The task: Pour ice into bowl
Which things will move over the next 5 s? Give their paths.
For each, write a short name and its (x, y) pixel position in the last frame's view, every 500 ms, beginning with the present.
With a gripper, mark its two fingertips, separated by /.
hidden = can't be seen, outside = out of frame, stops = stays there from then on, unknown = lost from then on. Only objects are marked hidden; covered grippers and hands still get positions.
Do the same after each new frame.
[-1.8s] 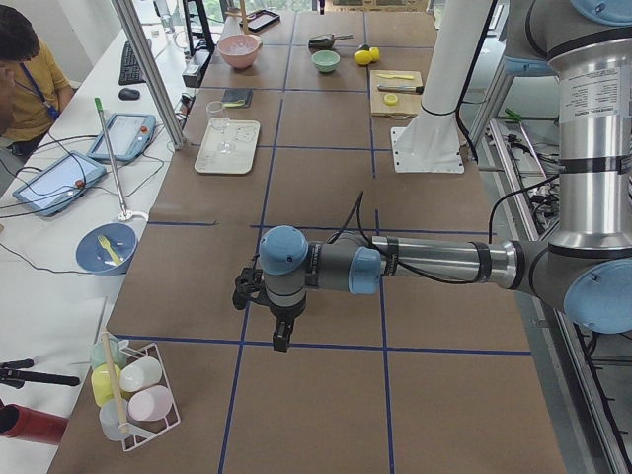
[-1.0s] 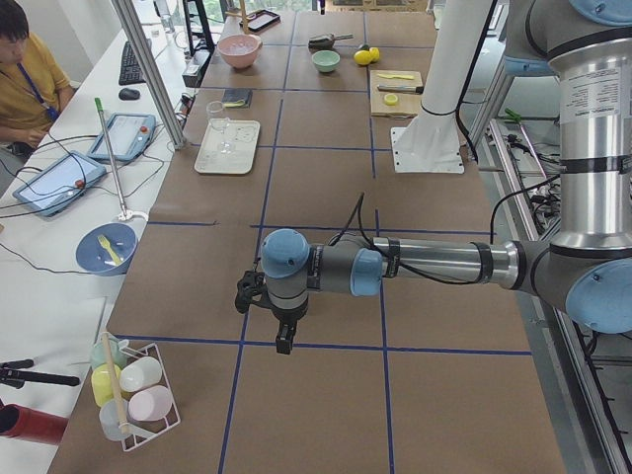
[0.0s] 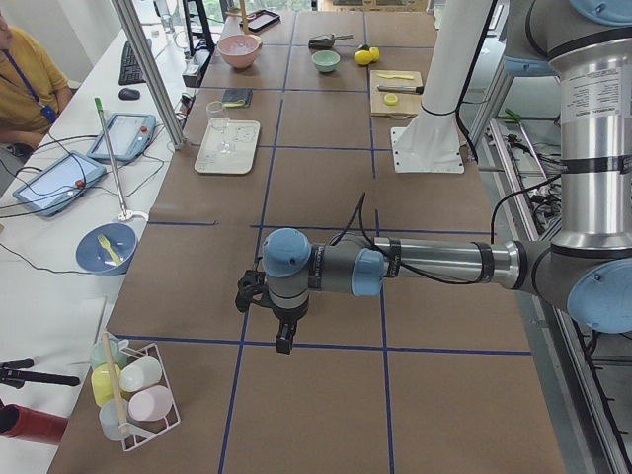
green bowl: (326, 61) (326, 61) (326, 61) (326, 61) (325, 62) (324, 64) (318, 70) (307, 86) (308, 121) (309, 156) (311, 169)
robot's right gripper: (312, 7)/(309, 1) (315, 12)/(309, 6) (317, 39)/(312, 32) (321, 55)/(317, 48) (323, 59)/(320, 54) (321, 58)/(320, 57) (313, 59)/(313, 59) (301, 78)/(301, 78) (302, 108)/(301, 108) (308, 145)/(308, 145) (310, 163)/(311, 162)

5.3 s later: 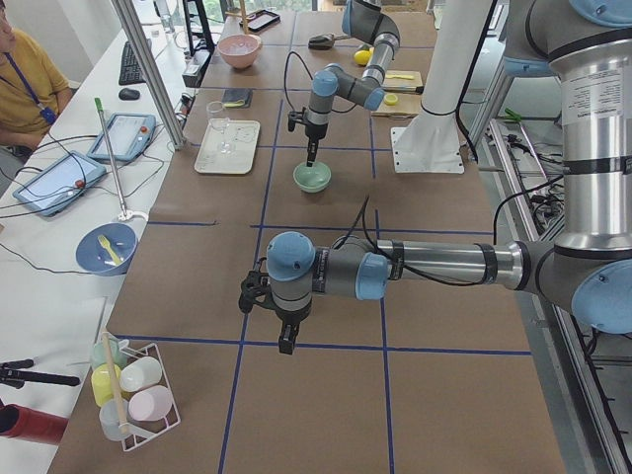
robot's left gripper: (290, 346)/(299, 311) (282, 340)/(292, 306) (256, 317)/(273, 286) (221, 276)/(245, 250) (228, 251)/(248, 227) (265, 257)/(278, 232) (301, 277)/(305, 251) (306, 288)/(309, 263) (300, 284)/(306, 261) (292, 288)/(300, 266) (281, 290)/(288, 267)
robot's right gripper: (307, 164)/(308, 160) (289, 131)/(288, 119) (282, 78)/(277, 68) (287, 37)/(281, 29) (306, 16)/(300, 8) (310, 13)/(305, 5) stops

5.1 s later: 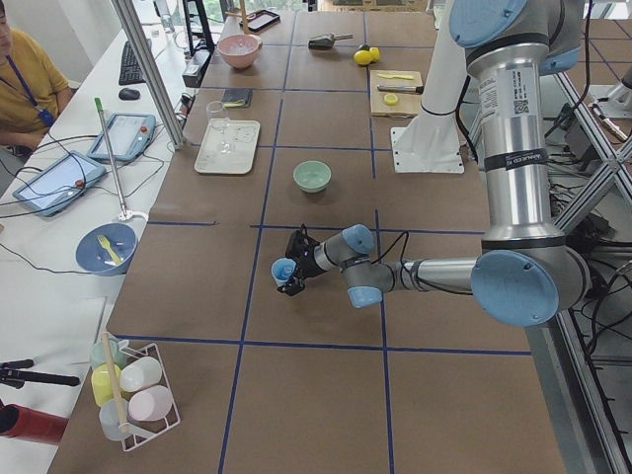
light blue cup: (284, 273) (282, 272) (280, 266) (279, 249) (276, 230) (270, 207) (264, 185) (268, 175) (277, 172) (284, 168) (289, 165)
clump of ice cubes: (283, 271) (281, 271) (279, 264) (278, 247) (278, 237) hidden hidden hidden hidden hidden hidden
robot's left gripper: (280, 290)/(287, 267) (277, 289)/(284, 267) (277, 286)/(283, 267) (276, 270)/(284, 254) (267, 238)/(280, 228) (256, 201)/(269, 194) (254, 183)/(266, 181) (259, 177)/(269, 179) (268, 166)/(276, 177) (280, 160)/(286, 175) (287, 156)/(291, 173)

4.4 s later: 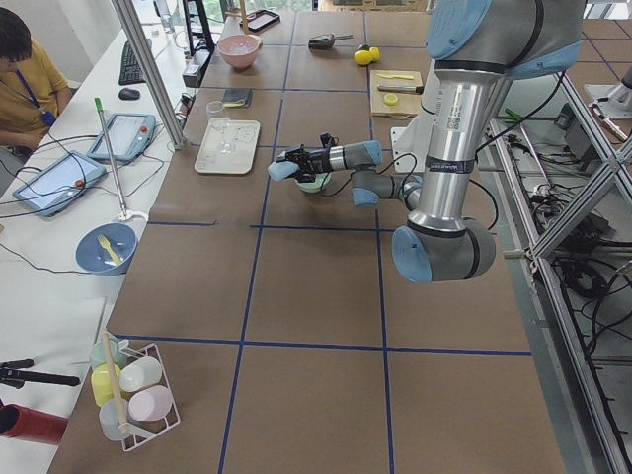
light blue cup: (283, 169) (288, 166) (292, 163) (295, 161) (296, 158) (297, 152) (298, 151) (297, 161) (296, 171) (295, 200) (293, 236)
robot's left gripper: (277, 162)/(283, 176) (287, 157)/(291, 173) (289, 155)/(292, 173) (290, 153)/(291, 172) (291, 151)/(293, 170) (293, 143)/(293, 162) (293, 140)/(297, 155) (295, 154)/(303, 156) (291, 172)/(300, 167) (279, 221)/(288, 210) (286, 256)/(290, 239)

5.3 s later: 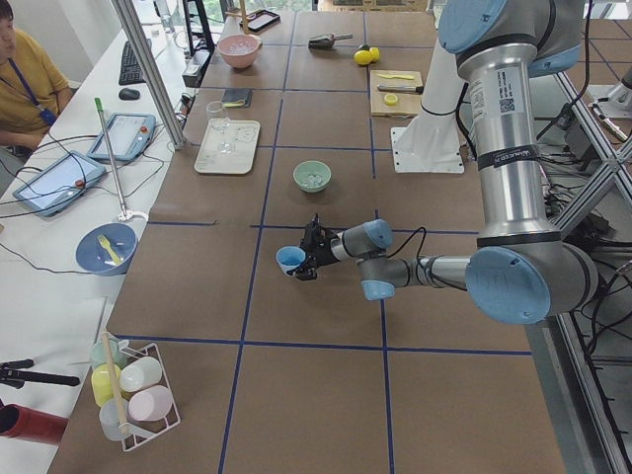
light blue cup: (291, 261) (293, 268) (295, 269) (298, 269) (299, 269) (300, 271) (300, 272) (300, 272) hidden hidden hidden
robot's left gripper: (288, 272)/(291, 255) (291, 281)/(294, 263) (293, 282)/(297, 264) (295, 282)/(299, 264) (295, 279)/(301, 256) (285, 272)/(295, 251) (258, 278)/(273, 258) (248, 289)/(266, 266) (266, 339)/(279, 307) (287, 363)/(299, 328) (287, 345)/(297, 309)
robot's right gripper: (315, 4)/outside (315, 4)/outside (315, 4)/outside (315, 5)/outside (316, 5)/outside (315, 4)/outside (313, 3)/outside (310, 1)/outside (304, 6)/outside (294, 28)/(286, 22) (300, 66)/(294, 59)

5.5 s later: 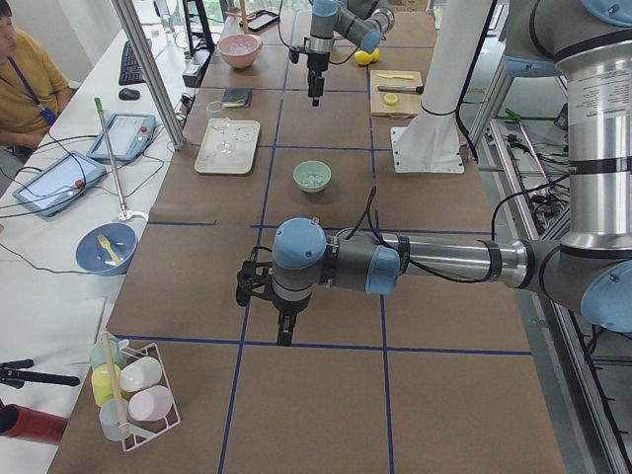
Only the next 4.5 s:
green bowl: (312, 177) (312, 177) (312, 177) (312, 177) (315, 176) (305, 146) (301, 106) (307, 74) (317, 65) (323, 60)
clump of ice cubes: (312, 180) (312, 180) (312, 180) (312, 180) (316, 180) (306, 150) (302, 109) (307, 77) (318, 68) (323, 63)
robot's right gripper: (313, 107)/(309, 99) (313, 147)/(310, 134) (313, 166)/(311, 153) (315, 169)/(313, 160) (312, 164)/(312, 163) (301, 140)/(301, 139) (296, 93)/(296, 93) (301, 58)/(301, 58) (314, 51)/(314, 50) (318, 59)/(318, 58)

